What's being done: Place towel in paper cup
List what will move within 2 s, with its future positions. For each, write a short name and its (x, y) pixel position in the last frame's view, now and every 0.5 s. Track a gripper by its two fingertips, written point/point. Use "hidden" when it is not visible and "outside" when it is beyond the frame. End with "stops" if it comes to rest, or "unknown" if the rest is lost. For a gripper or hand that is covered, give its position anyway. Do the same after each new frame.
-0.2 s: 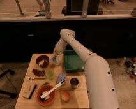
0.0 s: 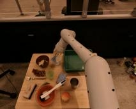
robot gripper: (54, 57)/(55, 58) (54, 58)/(56, 58) (55, 57)/(57, 58) (56, 57)/(58, 58) (53, 57)/(60, 60)

